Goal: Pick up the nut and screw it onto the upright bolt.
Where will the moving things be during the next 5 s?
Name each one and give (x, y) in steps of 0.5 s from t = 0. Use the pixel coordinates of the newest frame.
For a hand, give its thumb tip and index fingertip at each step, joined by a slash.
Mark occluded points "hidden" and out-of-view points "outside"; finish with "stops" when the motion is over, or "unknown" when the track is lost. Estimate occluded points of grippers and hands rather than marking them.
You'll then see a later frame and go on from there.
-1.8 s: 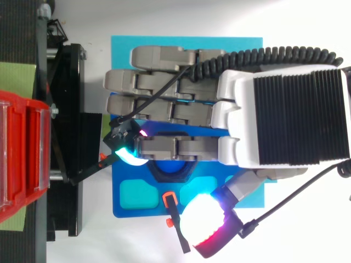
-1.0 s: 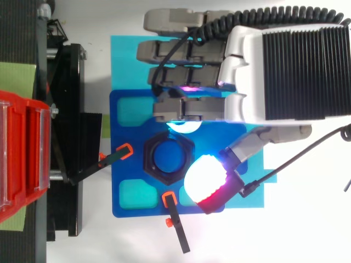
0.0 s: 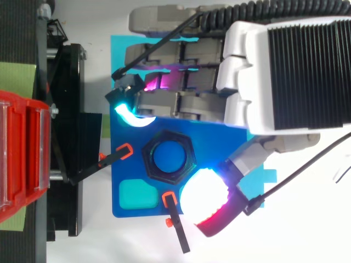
five-fingered robot hand: (194, 206)/(134, 116) (184, 238)/(123, 149) (181, 232)/(127, 149) (185, 213)/(139, 137) (189, 191)/(152, 124) (188, 187)/(158, 122) (183, 202)/(137, 124) (182, 226)/(116, 142) (183, 233)/(120, 155) (185, 219)/(131, 148) (187, 204)/(140, 138)

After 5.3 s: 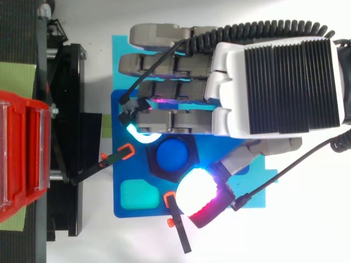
five-fingered robot hand: (189, 198)/(145, 134) (190, 192)/(150, 128) (187, 202)/(137, 129) (184, 213)/(123, 129) (180, 236)/(117, 154) (181, 236)/(124, 164) (183, 221)/(132, 161) (184, 210)/(134, 154) (185, 199)/(137, 144) (187, 187)/(141, 133) (186, 193)/(137, 131)

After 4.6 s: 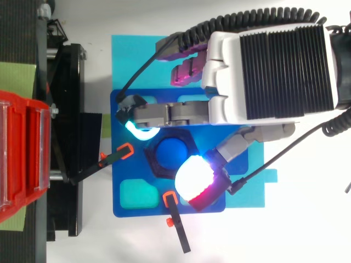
five-fingered robot hand: (188, 184)/(143, 130) (185, 195)/(135, 131) (182, 205)/(127, 131) (181, 221)/(119, 141) (184, 226)/(127, 151) (185, 218)/(132, 151) (187, 207)/(134, 148) (189, 197)/(139, 137) (192, 187)/(146, 121) (194, 184)/(149, 112) (193, 203)/(139, 127)

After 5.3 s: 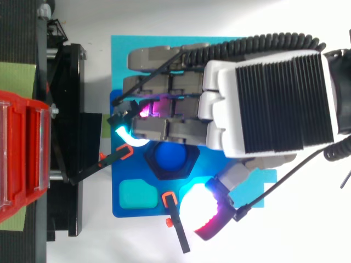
five-fingered robot hand: (192, 215)/(133, 137) (192, 211)/(139, 134) (192, 207)/(145, 131) (190, 207)/(139, 126) (189, 206)/(134, 120) (189, 221)/(132, 135) (189, 232)/(134, 149) (193, 213)/(150, 135) (197, 193)/(167, 121) (199, 188)/(172, 119) (193, 208)/(145, 128)

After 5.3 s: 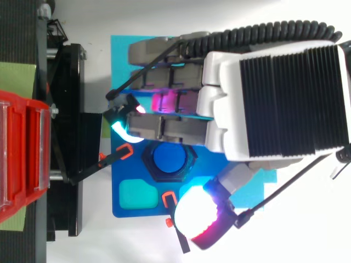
five-fingered robot hand: (189, 220)/(128, 133) (186, 254)/(113, 180) (187, 260)/(116, 190) (188, 252)/(127, 180) (190, 232)/(136, 161) (193, 210)/(143, 141) (195, 188)/(159, 123) (193, 194)/(148, 119) (190, 226)/(125, 142) (189, 243)/(123, 160) (189, 246)/(127, 165)

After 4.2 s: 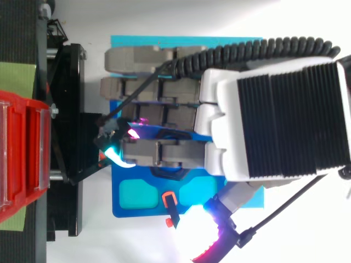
five-fingered robot hand: (189, 241)/(121, 157) (189, 244)/(124, 162) (189, 247)/(128, 167) (189, 239)/(133, 161) (189, 224)/(139, 149) (190, 208)/(145, 137) (200, 200)/(161, 126) (213, 194)/(180, 116) (205, 206)/(158, 124) (188, 225)/(122, 142) (190, 227)/(129, 151)

